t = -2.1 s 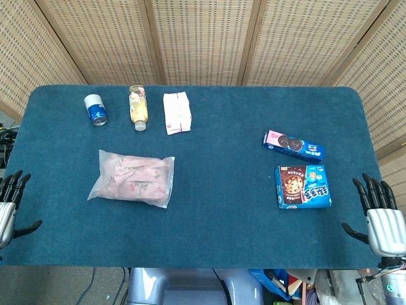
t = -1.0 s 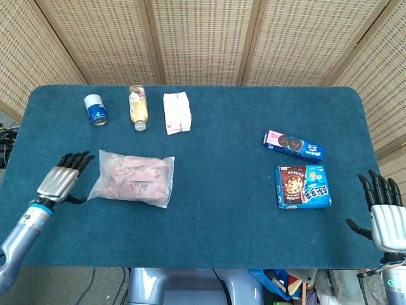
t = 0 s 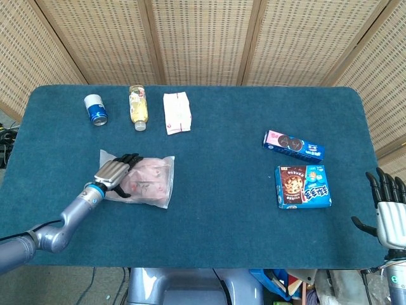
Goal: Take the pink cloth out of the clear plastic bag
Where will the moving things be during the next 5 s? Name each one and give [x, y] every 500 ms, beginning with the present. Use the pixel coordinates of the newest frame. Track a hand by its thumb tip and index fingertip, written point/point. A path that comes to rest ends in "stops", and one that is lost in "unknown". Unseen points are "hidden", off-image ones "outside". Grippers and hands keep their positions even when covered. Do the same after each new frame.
clear plastic bag: [134, 179] [140, 178] [153, 169] [187, 160] [206, 154] [218, 156] [219, 158] [219, 160] [219, 162] [221, 163] [221, 160]
pink floral cloth: [136, 179] [143, 177] [156, 167] [190, 159] [208, 155] [221, 157] [221, 159] [220, 160] [221, 161] [223, 162] [224, 158]
left robot hand: [130, 196]/[143, 158] [136, 187]/[142, 161] [147, 178]/[152, 153] [178, 170]/[185, 145] [196, 166]/[203, 140] [208, 169]/[216, 142] [211, 168]/[220, 143] stops
right robot hand: [352, 217]/[367, 173] [348, 218]/[361, 173] [333, 210]/[340, 163] [301, 188]/[300, 142] [279, 179]/[276, 143] [263, 175]/[261, 143] [250, 178]/[247, 146] [246, 181]/[242, 149] [242, 183]/[239, 151] [239, 182]/[235, 150] [237, 178]/[232, 130]

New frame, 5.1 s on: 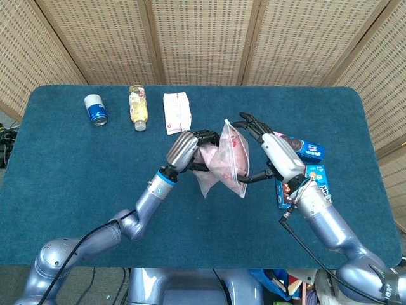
clear plastic bag: [221, 159] [221, 155] [221, 154] [223, 156] [225, 159] [225, 160] [226, 158] [226, 154] [222, 147] [222, 155] [225, 163]
pink floral cloth: [224, 157] [223, 154] [223, 153] [225, 155] [227, 158] [227, 158] [228, 157] [228, 153] [224, 146] [224, 156] [227, 162]
left robot hand: [209, 169]/[219, 144] [209, 166]/[218, 140] [209, 165]/[218, 139] [209, 166]/[220, 139] [209, 168]/[223, 140] [209, 168]/[223, 140] [212, 168]/[224, 140] [211, 168]/[224, 132] [200, 159]/[213, 118] [184, 150]/[190, 114] [172, 156]/[178, 118]
right robot hand: [237, 177]/[231, 125] [238, 177]/[233, 129] [239, 179]/[233, 137] [238, 181]/[233, 138] [237, 184]/[233, 137] [234, 182]/[232, 145] [240, 178]/[234, 145] [238, 174]/[236, 146] [235, 170]/[237, 150] [236, 169]/[235, 152] [236, 172]/[234, 157]

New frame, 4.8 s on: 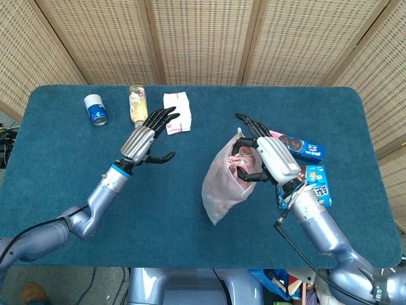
clear plastic bag: [228, 178] [222, 168] [217, 182] [210, 187] [207, 188] [203, 193] [204, 193] [203, 193] stops
pink floral cloth: [230, 177] [225, 167] [220, 180] [214, 184] [210, 186] [206, 190] stops
left robot hand: [174, 153]/[180, 114] [168, 161]/[177, 127] [162, 169]/[175, 141] [176, 168]/[185, 153] [184, 172]/[192, 158] [187, 177]/[196, 162] [187, 182]/[197, 164] [186, 183]/[196, 165] [185, 185]/[196, 166] stops
right robot hand: [238, 168]/[233, 154] [232, 176]/[229, 162] [225, 184]/[220, 170] [218, 192]/[213, 177] [214, 191]/[209, 177] [208, 193]/[203, 179] [209, 191]/[204, 177] [207, 193]/[202, 178] stops

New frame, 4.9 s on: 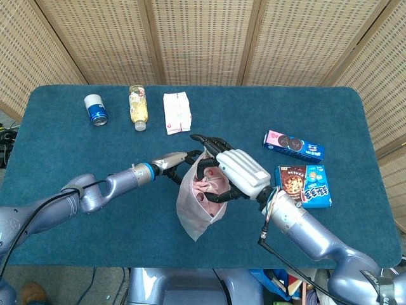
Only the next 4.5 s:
clear plastic bag: [201, 196] [202, 194] [204, 188] [200, 180] [188, 176] [168, 181] [136, 180] [116, 176] stops
pink floral cloth: [205, 192] [205, 191] [206, 185] [206, 177] [204, 172] [206, 169] [228, 170] [239, 170] [243, 171] [244, 172]
left robot hand: [185, 185]/[195, 168] [186, 183]/[194, 168] [183, 176]/[187, 168] [164, 169]/[166, 166] [139, 168]/[141, 165] [117, 172]/[118, 168] [86, 168]/[87, 164] [62, 161]/[63, 152] [42, 156]/[41, 120] [25, 165]/[7, 114]
right robot hand: [205, 193]/[200, 179] [207, 192]/[202, 178] [214, 187]/[209, 173] [225, 182]/[219, 167] [232, 178]/[228, 165] [241, 175]/[238, 164] [254, 170]/[254, 161] [263, 167]/[265, 152] [287, 170]/[290, 123] [324, 178]/[328, 131]

